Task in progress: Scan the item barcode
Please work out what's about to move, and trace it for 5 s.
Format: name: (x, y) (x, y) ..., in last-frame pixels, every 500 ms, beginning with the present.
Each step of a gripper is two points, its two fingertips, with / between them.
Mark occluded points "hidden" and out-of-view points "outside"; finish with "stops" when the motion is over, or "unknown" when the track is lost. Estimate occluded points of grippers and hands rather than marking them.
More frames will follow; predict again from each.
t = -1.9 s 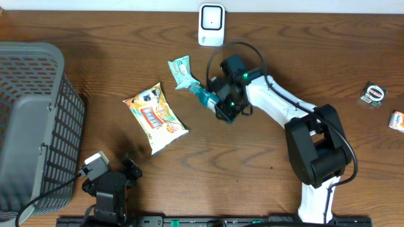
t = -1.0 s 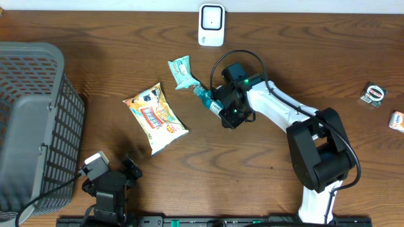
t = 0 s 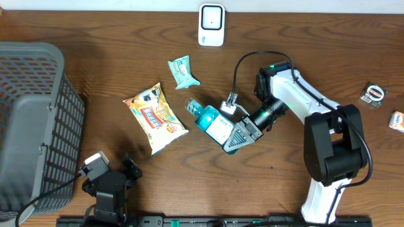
blue mouthwash bottle: (213, 125) (208, 130) (205, 104) (205, 58) (207, 17) (209, 13) (210, 8) (226, 10) hidden (373, 60) (376, 62)
robot's right gripper: (226, 149)/(227, 147) (223, 154)/(223, 151) (218, 126)/(220, 121) (217, 65)/(223, 59) (219, 27)/(224, 21) (227, 13)/(231, 7) (232, 18)/(235, 11) (272, 27)/(276, 21) (356, 57)/(364, 55) (364, 72)/(396, 73) (284, 32)/(315, 32)

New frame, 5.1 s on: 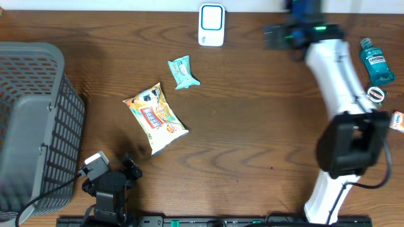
small teal packet: (183, 73) (183, 73) (183, 73) (183, 73) hidden (215, 110) (210, 109) (202, 113) (202, 121) (206, 111) (207, 71)
robot's right gripper: (253, 38)/(282, 35) (182, 69)/(207, 56) (170, 73)/(193, 59) (173, 78)/(191, 66) (185, 82)/(186, 80) (199, 104)/(201, 103) (211, 113)/(213, 115) (198, 111)/(199, 113) (201, 124)/(203, 126) (207, 125)/(209, 127) (200, 74)/(202, 74)

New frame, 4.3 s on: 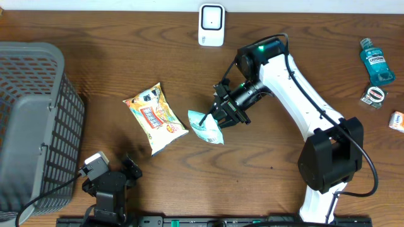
small teal packet: (206, 127) (207, 87) (207, 47) (208, 8) (215, 10) (259, 33) (344, 54) (354, 65) stops
robot's right gripper: (202, 127)/(204, 129) (209, 94)/(211, 94) (196, 40)/(199, 40) (209, 15)/(211, 14) (208, 8)/(210, 8) (261, 26)/(264, 26) (347, 61)/(350, 61) (320, 46)/(348, 53) (209, 68)/(236, 64) (139, 125)/(161, 106) (150, 127)/(163, 117)

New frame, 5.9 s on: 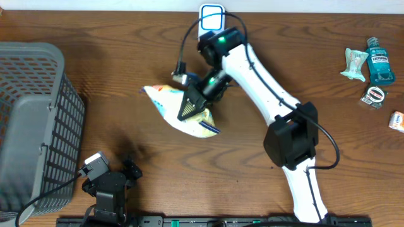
yellow snack bag: (181, 112) (189, 103) (198, 94) (203, 92) (198, 90) (194, 68) (207, 24) (209, 21) (289, 32) (317, 44) (326, 55)
robot's right gripper: (180, 118)/(181, 118) (180, 111)/(182, 112) (190, 92)/(191, 94) (192, 90)/(193, 92) (198, 110)/(200, 110) (189, 55)/(190, 54) (201, 11)/(203, 10) (200, 14)/(202, 13) (282, 32)/(284, 31) (330, 70)/(333, 70) (335, 59)/(367, 61)

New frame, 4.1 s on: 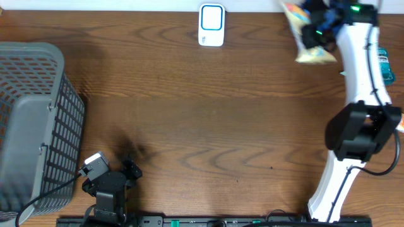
yellow snack bag: (309, 35) (319, 46) (328, 57) (337, 69) stops
robot's right gripper: (303, 39)/(305, 39) (334, 71)/(340, 70) (341, 43)/(376, 46) (342, 31)/(388, 34) (350, 90)/outside (366, 119)/outside (347, 139)/outside (308, 122)/(351, 118) (294, 125)/(331, 122) (290, 130)/(325, 126) (290, 130)/(325, 126)

